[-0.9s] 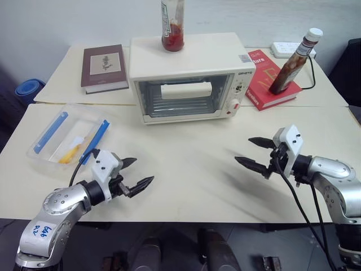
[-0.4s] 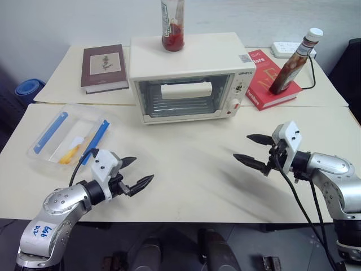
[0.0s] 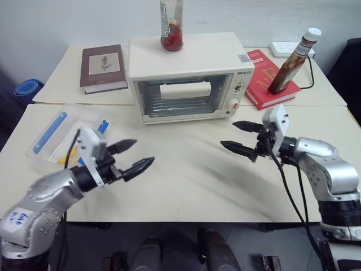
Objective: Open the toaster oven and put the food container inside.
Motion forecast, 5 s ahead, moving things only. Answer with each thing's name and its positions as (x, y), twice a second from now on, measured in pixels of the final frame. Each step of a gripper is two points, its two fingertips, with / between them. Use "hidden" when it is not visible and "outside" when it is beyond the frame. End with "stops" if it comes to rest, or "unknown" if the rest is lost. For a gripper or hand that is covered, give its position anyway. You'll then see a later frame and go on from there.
toaster oven glass door with white handle: (183, 98) (179, 98) (178, 108) (178, 115) (179, 128) (178, 139) (177, 147) stops
clear food container with blue clips and fries: (71, 138) (63, 141) (61, 143) (63, 142) (64, 141) (63, 141) (63, 141) (66, 139) (65, 140) (66, 139) (68, 137)
left gripper: (137, 141)/(155, 158) (127, 117)/(144, 142) (121, 103)/(138, 122) (134, 103)/(142, 113) (147, 116)/(149, 119) (140, 131)/(144, 136) (115, 143)/(126, 152) (30, 168)/(55, 160) (32, 152)/(37, 155) (51, 150)/(56, 153) (53, 152)/(57, 155)
right gripper: (232, 123)/(220, 142) (202, 91)/(191, 110) (197, 108)/(187, 129) (197, 120)/(188, 142) (217, 136)/(208, 159) (222, 133)/(215, 158) (220, 129)/(218, 156) (199, 130)/(203, 157) (197, 133)/(201, 160) (198, 135)/(202, 164) (200, 137)/(204, 166)

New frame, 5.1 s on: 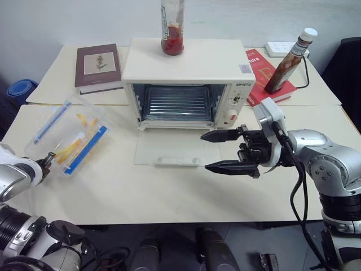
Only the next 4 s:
clear food container with blue clips and fries: (68, 136) (74, 148) (113, 144) (153, 140) (177, 138) (179, 133) (183, 109) (180, 104) (178, 100)
left gripper: (53, 152)/(56, 156) (43, 152)/(45, 155) (82, 141)/(84, 143) (121, 130)/(124, 132) (130, 125)/(133, 127) (148, 167)/(149, 169) (159, 131)/(161, 136) (140, 130)/(143, 148) (123, 125)/(125, 159)
right gripper: (200, 137)/(205, 167) (214, 134)/(215, 161) (227, 137)/(222, 162) (239, 139)/(230, 163) (234, 149)/(228, 163) (206, 167)/(205, 169) (205, 140)/(204, 142) (216, 164)/(214, 166) (218, 181)/(217, 183)

